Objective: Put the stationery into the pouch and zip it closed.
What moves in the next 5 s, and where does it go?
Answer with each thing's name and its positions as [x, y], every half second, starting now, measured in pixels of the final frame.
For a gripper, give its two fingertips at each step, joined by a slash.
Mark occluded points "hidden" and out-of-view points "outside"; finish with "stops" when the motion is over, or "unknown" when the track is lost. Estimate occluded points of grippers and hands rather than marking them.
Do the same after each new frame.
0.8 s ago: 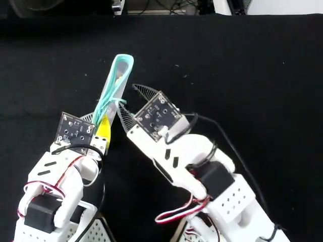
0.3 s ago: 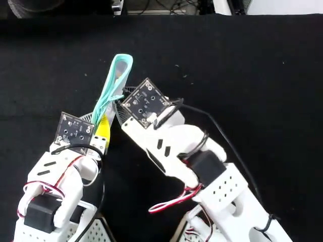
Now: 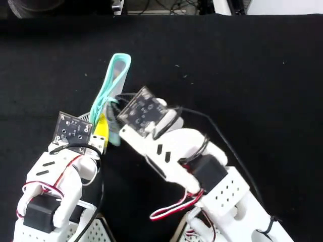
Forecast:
clear zipper pouch with mint trim: [103, 104] [106, 104] [107, 103] [108, 103] [109, 103] [110, 103] [110, 103] [106, 102] [89, 98] [79, 86] [105, 83]
left gripper: [95, 111]/[103, 113] [97, 112]/[105, 114] [99, 111]/[105, 113] [100, 111]/[106, 114] [101, 111]/[107, 114] [101, 111]/[107, 114] [100, 112]/[107, 115] [96, 112]/[103, 115] [81, 105]/[88, 107] [69, 74]/[77, 74] [118, 67]/[124, 71]
right gripper: [110, 101]/[115, 96] [116, 95]/[121, 87] [117, 88]/[122, 80] [123, 79]/[128, 71] [133, 65]/[138, 59] [143, 46]/[148, 42] [146, 46]/[154, 43] [152, 67]/[168, 63] [190, 97]/[202, 93] [213, 123]/[220, 122] [212, 135]/[218, 133]

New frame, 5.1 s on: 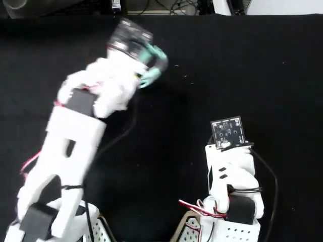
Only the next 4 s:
clear zipper pouch with mint trim: [114, 84] [120, 106] [122, 138] stops
left gripper: [134, 71]/[140, 76] [158, 102]/[163, 110] [106, 87]/[134, 101] [41, 114]/[48, 114] [66, 138]/[73, 140] [62, 143]/[68, 143] stops
right gripper: [212, 135]/[218, 134] [211, 137]/[218, 135] [211, 137]/[218, 135] [210, 147]/[217, 145] [214, 150]/[220, 149] stops

